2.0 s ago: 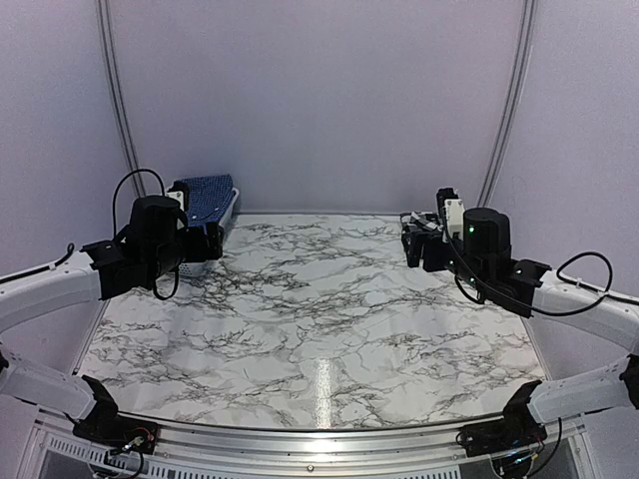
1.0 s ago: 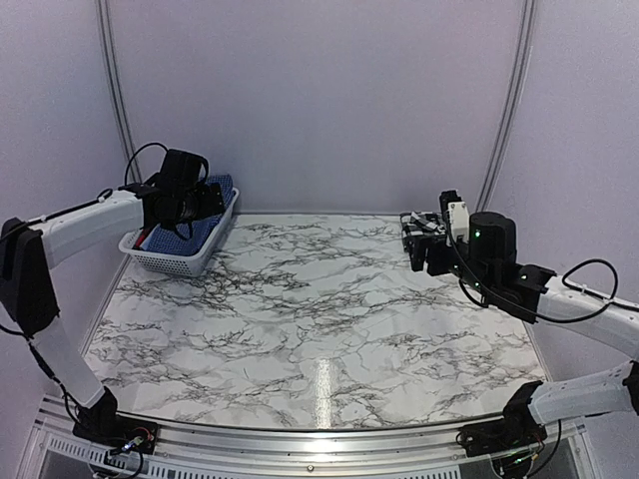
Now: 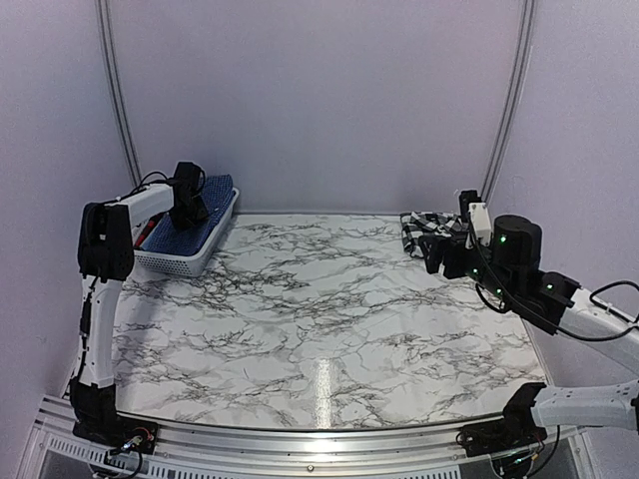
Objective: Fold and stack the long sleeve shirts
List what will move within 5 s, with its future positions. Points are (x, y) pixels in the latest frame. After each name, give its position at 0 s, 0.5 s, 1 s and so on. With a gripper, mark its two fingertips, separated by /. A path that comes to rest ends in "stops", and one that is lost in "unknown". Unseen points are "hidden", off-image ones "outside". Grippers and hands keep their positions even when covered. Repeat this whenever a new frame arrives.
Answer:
blue checked long sleeve shirt: (194, 216) (194, 216) (194, 216) (190, 204) (201, 169) (250, 169) (305, 250) (318, 301) (315, 306) stops
robot's left gripper: (190, 223)/(196, 220) (183, 219)/(197, 213) (181, 226)/(183, 224) (177, 198)/(177, 198) (187, 91)/(187, 91) (258, 45)/(258, 45) (300, 124)/(300, 124) (325, 206)/(329, 206) (260, 232)/(298, 229) (207, 300)/(243, 297) (214, 301)/(248, 293)
robot's right gripper: (420, 239)/(457, 236) (420, 240)/(457, 237) (417, 242)/(454, 238) (417, 243)/(453, 240) (414, 245)/(450, 241) (412, 247)/(448, 242) (411, 247)/(447, 243) (402, 255)/(437, 249) (341, 310)/(376, 293) (314, 322)/(347, 314) (329, 307)/(354, 304)

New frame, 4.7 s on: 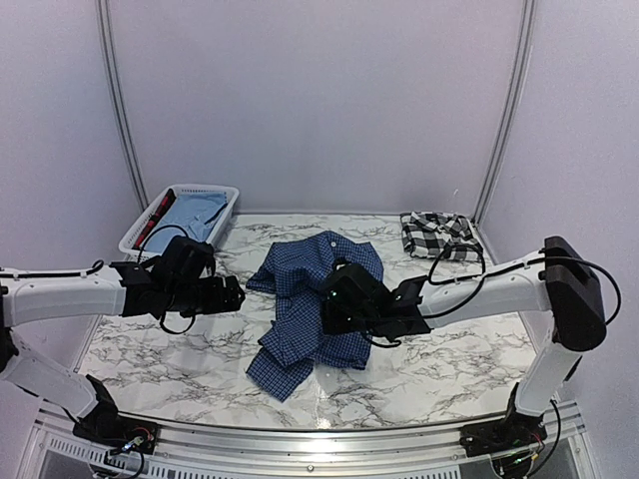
blue checked long sleeve shirt: (315, 305) (315, 305) (317, 305) (318, 305) (321, 304) (282, 277) (262, 268) (279, 292) (290, 304) stops
robot's left gripper: (209, 301)/(243, 295) (219, 303)/(247, 295) (239, 290)/(259, 284) (247, 282)/(267, 279) (251, 276)/(251, 276) (189, 174)/(189, 174) (171, 100)/(171, 100) (278, 177)/(278, 177) (302, 225)/(314, 223) (282, 211)/(315, 208) (277, 285)/(303, 288)
robot's right gripper: (323, 312)/(351, 308) (326, 314)/(348, 310) (333, 296)/(333, 296) (351, 279)/(351, 279) (372, 248)/(372, 248) (404, 214)/(404, 214) (353, 251)/(353, 251) (374, 281)/(374, 281) (382, 300)/(385, 299) (372, 292)/(405, 283) (372, 313)/(399, 305)

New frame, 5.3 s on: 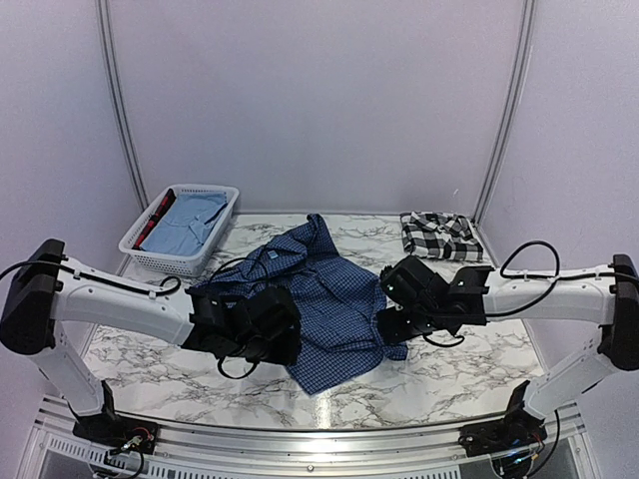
blue checked long sleeve shirt: (290, 304) (290, 304) (290, 305) (290, 306) (289, 314) (286, 337) (286, 349) (290, 355) stops
robot's left gripper: (277, 346)/(301, 349) (309, 382)/(329, 386) (307, 384)/(308, 384) (292, 388)/(292, 388) (264, 397)/(264, 397) (214, 412)/(214, 412) (194, 415)/(194, 415) (201, 369)/(220, 370) (228, 285)/(244, 284) (278, 285)/(295, 288) (286, 280)/(306, 288)
robot's right gripper: (379, 329)/(404, 321) (384, 335)/(408, 327) (380, 343)/(404, 334) (375, 348)/(390, 342) (389, 343)/(389, 343) (383, 402)/(383, 402) (396, 407)/(398, 406) (372, 364)/(398, 356) (351, 307)/(374, 303) (340, 279)/(357, 277) (355, 278)/(372, 276)

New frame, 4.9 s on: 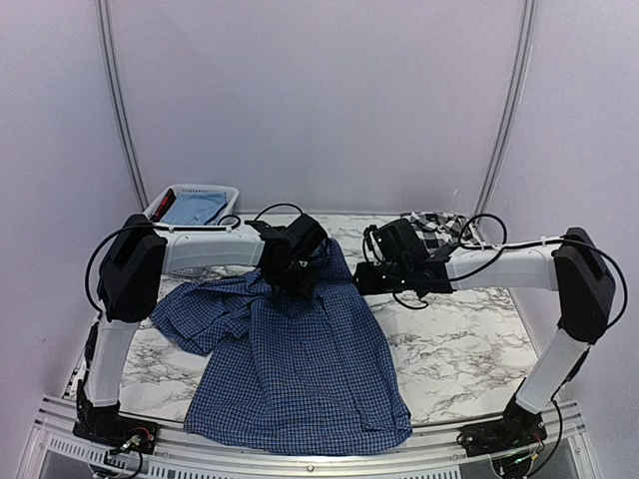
robot's left gripper: (286, 281)/(309, 290) (299, 245)/(299, 245) (284, 218)/(308, 223) (249, 216)/(281, 215) (184, 290)/(212, 283) (163, 311)/(183, 299) (189, 294)/(189, 294) (268, 230)/(268, 230) (305, 258)/(316, 257) (209, 280)/(227, 275) (184, 318)/(205, 309)
robot's right gripper: (355, 279)/(372, 278) (356, 273)/(373, 271) (351, 286)/(367, 284) (351, 285)/(367, 282) (355, 286)/(371, 283) (357, 291)/(373, 288) (357, 291)/(373, 288) (360, 273)/(377, 270) (338, 273)/(366, 267) (326, 285)/(355, 279) (336, 296)/(354, 293)

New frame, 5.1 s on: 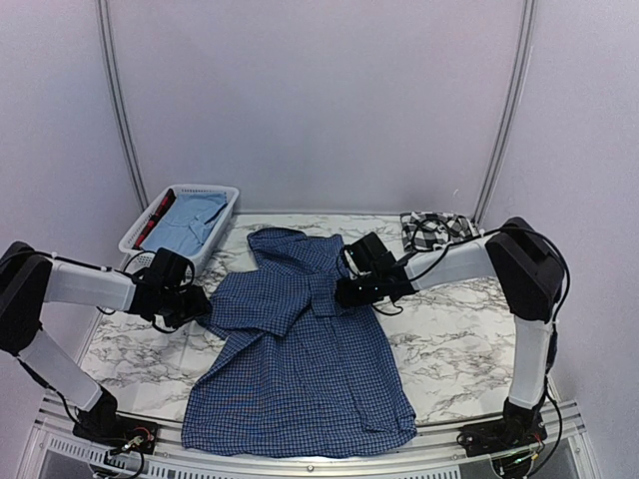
blue checked long sleeve shirt: (301, 354) (299, 348) (298, 342) (298, 338) stops
robot's left gripper: (193, 315)/(211, 307) (191, 285)/(191, 285) (143, 280)/(143, 280) (122, 300)/(122, 300) (115, 307)/(115, 307) (97, 299)/(104, 291) (136, 266)/(160, 252) (226, 238)/(251, 231) (226, 235)/(248, 228) (232, 229)/(254, 223) (248, 232)/(271, 227)
robot's right gripper: (337, 296)/(351, 294) (351, 274)/(351, 274) (445, 241)/(445, 241) (461, 241)/(461, 241) (482, 256)/(484, 256) (468, 257)/(486, 258) (422, 254)/(450, 252) (387, 263)/(415, 260) (360, 278)/(386, 274) (346, 276)/(370, 275) (372, 284)/(395, 286)

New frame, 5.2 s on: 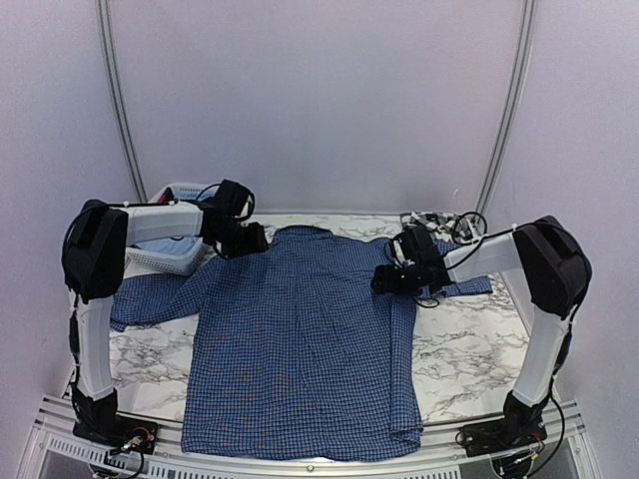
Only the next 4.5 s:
robot's left gripper: (248, 251)/(266, 247) (243, 267)/(257, 264) (249, 254)/(266, 250) (264, 235)/(285, 232) (243, 288)/(266, 286) (235, 289)/(258, 286) stops
robot's right gripper: (373, 284)/(397, 286) (366, 287)/(392, 286) (397, 324)/(415, 323) (398, 391)/(409, 390) (399, 419)/(411, 417) (396, 414)/(409, 413) (391, 414)/(404, 413) (389, 418)/(399, 417) (384, 417)/(394, 417) (397, 416)/(397, 416)

